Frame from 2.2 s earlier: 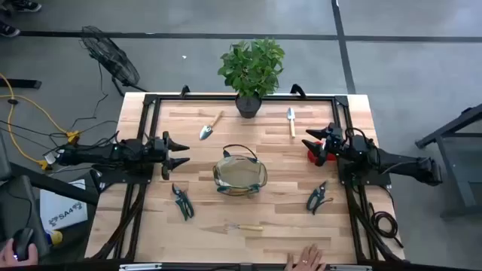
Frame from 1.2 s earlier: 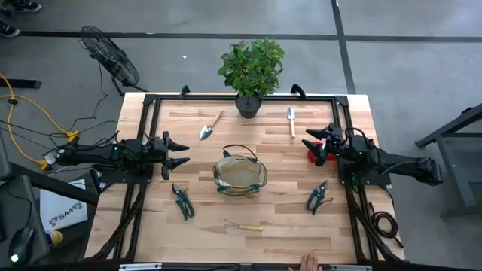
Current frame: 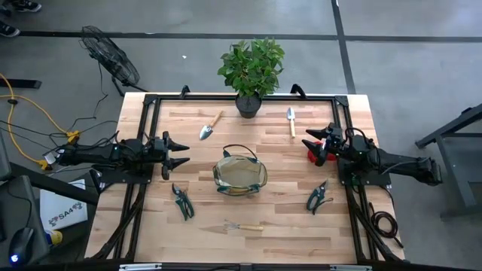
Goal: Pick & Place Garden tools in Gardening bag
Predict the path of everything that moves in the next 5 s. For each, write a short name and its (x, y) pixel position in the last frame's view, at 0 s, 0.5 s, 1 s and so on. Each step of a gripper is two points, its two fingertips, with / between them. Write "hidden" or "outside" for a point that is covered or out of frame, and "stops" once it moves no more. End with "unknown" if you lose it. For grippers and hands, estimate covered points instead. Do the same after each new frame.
robot's right gripper: (302, 140)/(306, 131) (303, 138)/(305, 133) (303, 141)/(303, 137) (299, 138)/(301, 135) (288, 142)/(292, 139) (285, 161)/(290, 158) (296, 190)/(304, 189) (307, 195)/(319, 197) (305, 203)/(317, 205) (317, 207)/(330, 210) (317, 203)/(330, 207)

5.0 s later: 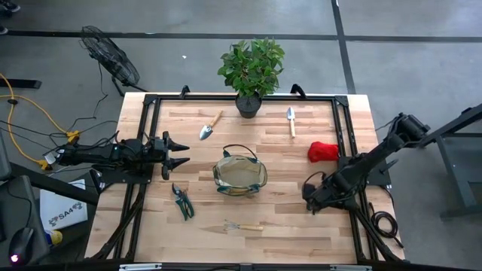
teal pruning shears: (319, 198) (319, 198) (318, 198) (317, 198) (313, 198) (299, 193) (284, 182) (277, 169) (274, 162) (269, 154) (262, 149)
robot's right gripper: (317, 203)/(330, 207) (315, 205)/(327, 208) (315, 205)/(323, 207) (316, 203)/(318, 204) (314, 201)/(316, 201) (299, 197)/(301, 197) (282, 186)/(284, 186) (278, 177)/(279, 176) (274, 168)/(275, 167) (268, 158)/(269, 157) (261, 151)/(262, 149)

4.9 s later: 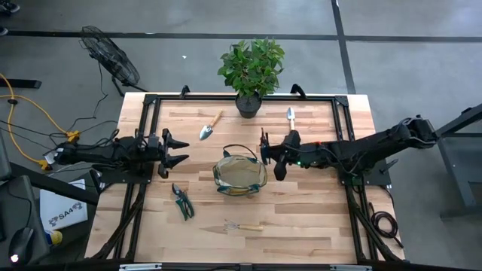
teal pruning shears: (264, 148) (254, 154) (250, 152) (246, 151) (246, 144) (246, 134) (242, 138) (239, 141) stops
robot's left gripper: (189, 145)/(189, 156) (193, 144)/(191, 154) (202, 144)/(201, 155) (219, 140)/(220, 153) (229, 144)/(229, 156) (229, 144)/(229, 155) (233, 151)/(231, 155) (237, 152)/(234, 153) (238, 156)/(236, 156) stops
robot's right gripper: (264, 151)/(264, 150) (253, 151)/(253, 149) (247, 144)/(248, 142) (245, 144)/(245, 142) (242, 142)/(243, 139) (244, 134)/(245, 133) (242, 139)/(243, 138) (235, 146)/(236, 146) stops

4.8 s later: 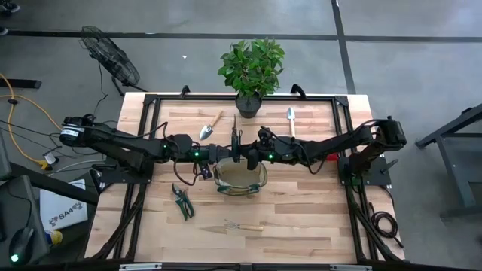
teal pruning shears: (236, 142) (235, 144) (233, 144) (219, 138) (197, 147) (188, 163) (186, 168) (193, 165) (202, 162) (210, 164) (212, 165)
robot's left gripper: (238, 155)/(237, 155) (238, 155)/(238, 155) (238, 153)/(238, 153) (227, 139)/(227, 140) (199, 138)/(199, 141) (189, 157)/(188, 160) (182, 156)/(182, 159) (193, 155)/(192, 158) (201, 152)/(201, 155) (212, 155)/(212, 158) (213, 156)/(213, 159)
robot's right gripper: (235, 148)/(235, 147) (234, 150)/(236, 148) (235, 152)/(238, 148) (243, 151)/(246, 145) (246, 150)/(249, 144) (247, 149)/(250, 143) (247, 147)/(250, 140) stops

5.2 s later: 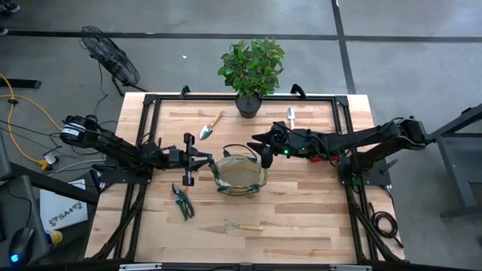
teal pruning shears: (212, 166) (212, 166) (214, 168) (217, 171) (218, 172) (218, 171) (218, 170) (218, 171) (218, 171) (220, 173) (223, 175)
robot's left gripper: (212, 157)/(213, 160) (213, 159)/(213, 162) (216, 161)/(216, 164) (218, 168)/(218, 170) (220, 166)/(220, 169) (221, 164)/(221, 169) (221, 163)/(221, 169) (221, 163)/(221, 166) (221, 168)/(220, 170) (225, 168)/(225, 170) (226, 167)/(226, 170)

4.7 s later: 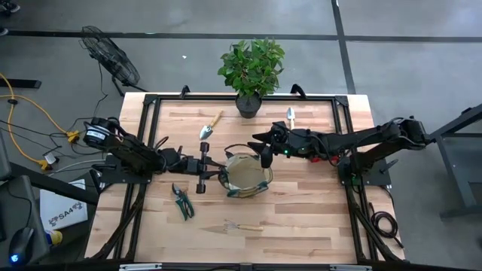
robot's left gripper: (227, 168)/(227, 170) (228, 169)/(228, 172) (230, 168)/(229, 170) (229, 161)/(230, 170) (228, 155)/(229, 166) (228, 158)/(229, 169) (227, 156)/(228, 167) (223, 157)/(224, 166) (217, 157)/(217, 165) (213, 161)/(213, 163) (218, 166)/(218, 166)

